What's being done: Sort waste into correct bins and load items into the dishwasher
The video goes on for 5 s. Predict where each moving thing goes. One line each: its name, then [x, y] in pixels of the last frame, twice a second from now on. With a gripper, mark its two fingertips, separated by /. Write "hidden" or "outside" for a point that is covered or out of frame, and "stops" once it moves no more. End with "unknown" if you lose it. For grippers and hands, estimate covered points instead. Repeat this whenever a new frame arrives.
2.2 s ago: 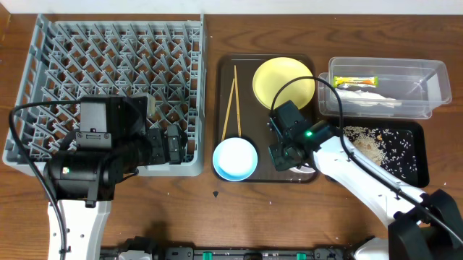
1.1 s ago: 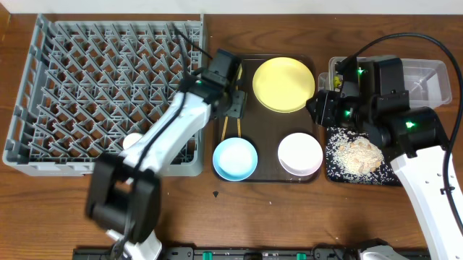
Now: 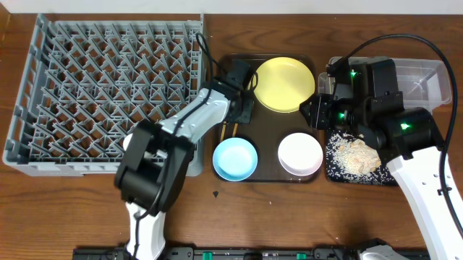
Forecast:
wooden chopstick: [242, 100] [216, 97] [191, 94] [190, 102] [189, 108] stops
wooden chopstick: [228, 108] [228, 108] [228, 108] [228, 107] [229, 106] [230, 105] [223, 106] [211, 110] [199, 114] [194, 116] [194, 116]
pale pink bowl: [300, 154] [300, 154] [300, 154] [300, 154] [300, 154] [300, 154] [300, 154] [300, 154] [300, 154] [279, 138] [242, 112]
left gripper: [240, 100]/[245, 100] [215, 95]/[219, 96] [190, 90]/[194, 91] [210, 93]/[220, 93] [228, 96]/[241, 96] [230, 96]/[237, 97] [239, 105]/[245, 107] [254, 119]/[260, 123] [268, 133]/[276, 139] [255, 126]/[263, 132] [224, 105]/[231, 110]
right gripper: [302, 107]/[311, 101] [302, 108]/[311, 103] [302, 110]/[311, 104] [302, 110]/[311, 104] [302, 110]/[311, 104] [302, 110]/[311, 104] [305, 109]/[314, 103] [310, 109]/[318, 101] [315, 109]/[322, 98] [323, 109]/[331, 96] [334, 109]/[342, 93]

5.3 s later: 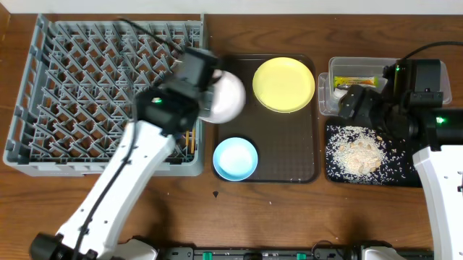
pale pink bowl: [221, 97] [126, 79] [136, 87] [157, 94] [165, 104] [165, 104] [165, 104] [165, 104] [165, 104] hidden [165, 104]
light blue bowl: [235, 159] [235, 159] [235, 159] [235, 159] [235, 159] [240, 156] [260, 149] [266, 150] [265, 153] [238, 123] [150, 90]
left gripper: [205, 92]/[211, 97] [117, 75]/[111, 77] [129, 78]/[121, 79] [153, 75]/[148, 78] [233, 126]/[244, 130] [244, 145]/[256, 149] [257, 148]/[269, 153] [246, 147]/[258, 151] [244, 149]/[256, 151] [216, 121]/[226, 123] [134, 90]/[134, 93]

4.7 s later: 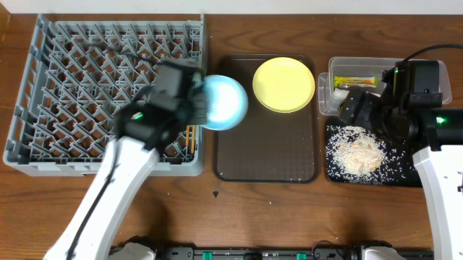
light blue bowl: [221, 103] [103, 82] [105, 92] [101, 92] [100, 90] [100, 91] [104, 94] [107, 97] [104, 95] [100, 94] [101, 92]
left gripper: [197, 103]/[206, 105] [93, 82]/[85, 84] [94, 88]/[87, 87] [91, 89]/[83, 88] [89, 88]/[81, 87] [90, 88]/[83, 87] [96, 89]/[89, 87] [101, 89]/[95, 86] [99, 90]/[92, 88] [91, 92]/[83, 92] [91, 92]/[83, 92]

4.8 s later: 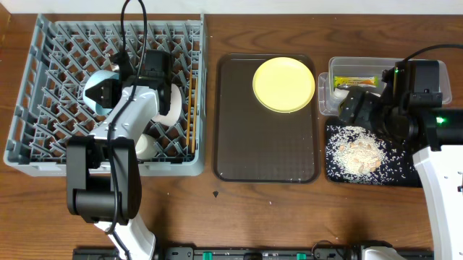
light blue bowl: [103, 92] [98, 92] [102, 88] [110, 92] [116, 95] [120, 99] [124, 103] stops
yellow plate: [284, 84] [284, 84] [284, 84] [284, 84] [284, 84] [284, 84] [284, 84] [283, 87] [281, 103] [278, 122] [275, 119]
left gripper: [93, 92]/[85, 92] [89, 92]/[81, 92] [93, 92]/[85, 92] [105, 92]/[97, 92] [134, 93]/[129, 93] [188, 97]/[189, 96] [242, 100]/[250, 98] [255, 102]/[266, 100] [252, 109]/[263, 108] [247, 118]/[256, 117] [241, 112]/[249, 112]

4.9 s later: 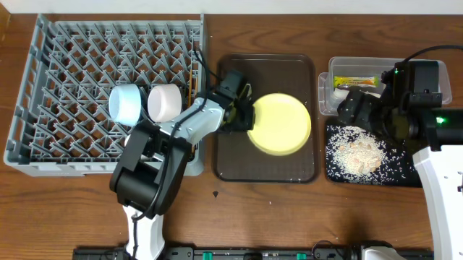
yellow plate: [279, 124] [259, 100] [136, 85] [69, 87] [56, 93] [70, 90] [77, 93] stops
left gripper: [247, 116]/[254, 116] [221, 95]/[228, 96] [107, 105]/[115, 107] [52, 108]/[60, 113] [47, 105]/[56, 110] [61, 96]/[70, 100] [75, 88]/[87, 90] [111, 84]/[136, 86] [111, 114]/[145, 115] [110, 126]/[148, 127] [110, 127]/[148, 129]

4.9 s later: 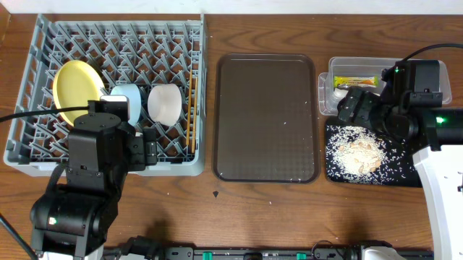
left gripper: [110, 127]/[148, 129] [110, 127]/[148, 129] [110, 127]/[148, 129] [110, 127]/[148, 129] [110, 127]/[148, 129] [110, 127]/[148, 129] [110, 127]/[148, 129] [110, 127]/[148, 129] [110, 127]/[148, 129] [99, 131]/[138, 132] [100, 146]/[138, 142]

